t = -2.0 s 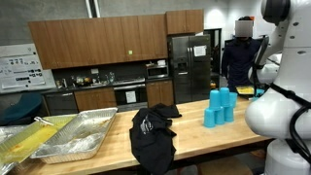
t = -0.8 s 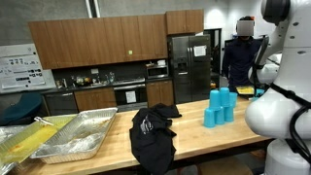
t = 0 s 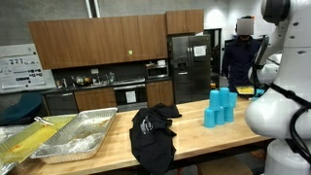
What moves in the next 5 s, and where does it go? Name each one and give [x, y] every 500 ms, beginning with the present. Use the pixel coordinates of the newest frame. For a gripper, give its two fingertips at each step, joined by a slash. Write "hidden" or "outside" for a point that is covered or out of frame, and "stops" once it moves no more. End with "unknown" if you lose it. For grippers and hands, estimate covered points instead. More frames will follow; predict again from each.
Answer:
gripper: [275, 104]/[265, 106] [280, 95]/[265, 98] [284, 92]/[268, 94] [284, 92]/[268, 94] [277, 97]/[262, 98] [265, 93]/[251, 93] [263, 87]/[251, 89] [256, 89]/[247, 92] [253, 94]/[246, 95] [256, 91]/[249, 92] [254, 90]/[245, 91]

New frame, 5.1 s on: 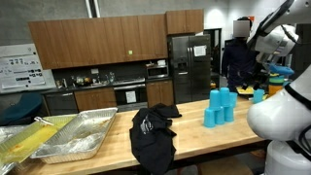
gripper: [254, 90]/[244, 90] [252, 91]/[240, 89] [249, 92]/[242, 90] [249, 92]/[243, 91] [251, 95]/[251, 95] [244, 90]/[248, 92] [241, 86]/[244, 90] [240, 85]/[243, 89] [237, 87]/[239, 90] [237, 87]/[239, 91] [226, 86]/[228, 90]

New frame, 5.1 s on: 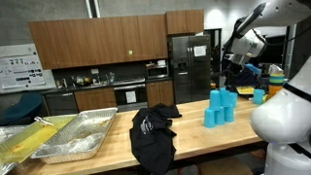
blue plastic cup: [225, 97] [225, 97] [225, 97] [225, 97] [225, 97] [225, 97] [225, 97] [225, 96] [232, 93] [236, 93] [239, 96]
gripper: [225, 86]/[227, 91] [224, 81]/[226, 86] [223, 82]/[225, 86] [225, 86]/[227, 90] [226, 88]/[227, 92] [225, 90]/[227, 93] [225, 92]/[226, 94] [226, 91]/[227, 93] [233, 87]/[233, 90] [238, 87]/[237, 90] [242, 89]/[241, 92]

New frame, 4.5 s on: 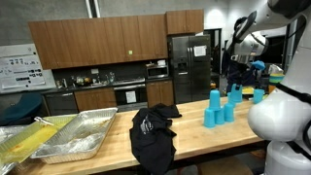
blue plastic cup: [236, 93] [239, 96] [242, 98] [248, 101] [254, 103] hidden hidden hidden hidden hidden hidden
gripper: [238, 87]/[237, 90] [243, 90]/[241, 92] [245, 92]/[243, 95] [250, 95]/[248, 98] [259, 98]/[258, 101] [261, 101]/[261, 104] [260, 103]/[261, 106] [259, 106]/[260, 109] [258, 106]/[260, 110] [258, 106]/[260, 110] [256, 103]/[257, 108]

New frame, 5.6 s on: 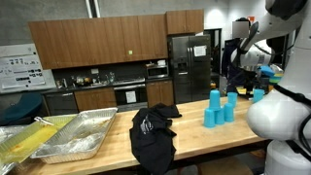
gripper: [245, 89]/[247, 95] [244, 82]/[240, 89] [244, 82]/[240, 89] [236, 85]/[231, 91] [239, 83]/[230, 88] [239, 84]/[228, 88] [236, 83]/[226, 87] [231, 85]/[223, 89] [233, 81]/[226, 85] [228, 81]/[225, 85] [228, 81]/[224, 86]

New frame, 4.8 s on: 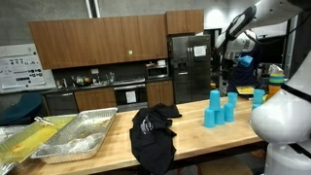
blue plastic cup: [215, 100] [215, 100] [215, 100] [215, 100] [215, 100] [215, 100] [215, 100] [215, 101] [215, 100] [219, 95] [225, 90]
gripper: [228, 81]/[224, 86] [226, 81]/[223, 86] [220, 82]/[218, 87] [217, 86]/[216, 90] [216, 88]/[215, 92] [215, 89]/[214, 93] [214, 90]/[214, 94] [215, 93]/[214, 96] [215, 94]/[214, 97] [217, 89]/[216, 92] [227, 83]/[225, 87]

